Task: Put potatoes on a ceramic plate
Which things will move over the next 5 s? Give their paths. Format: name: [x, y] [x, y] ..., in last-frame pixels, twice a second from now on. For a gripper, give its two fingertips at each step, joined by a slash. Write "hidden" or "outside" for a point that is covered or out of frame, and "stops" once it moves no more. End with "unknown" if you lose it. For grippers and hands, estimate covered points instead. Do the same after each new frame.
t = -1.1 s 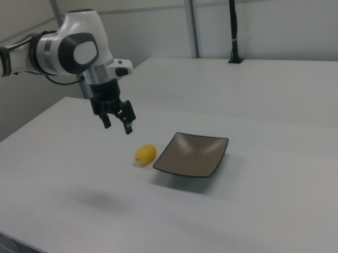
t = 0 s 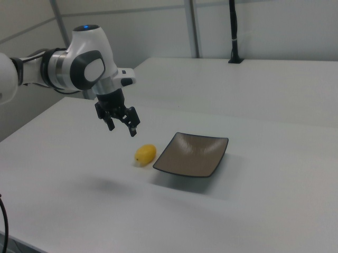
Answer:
yellow potato: [145, 154] [145, 154] [145, 154] [145, 154] [144, 153] [147, 145] [150, 137] [160, 139] [173, 146] [187, 153] [196, 156]
gripper: [134, 135]/[114, 130] [137, 139]/[122, 129] [143, 146]/[129, 136] [150, 154]/[136, 144] [150, 155]/[140, 148] [151, 149]/[142, 142] [151, 138]/[142, 131] [170, 140]/[160, 133] [178, 143]/[165, 132] [176, 141]/[162, 130] [147, 141]/[131, 133]

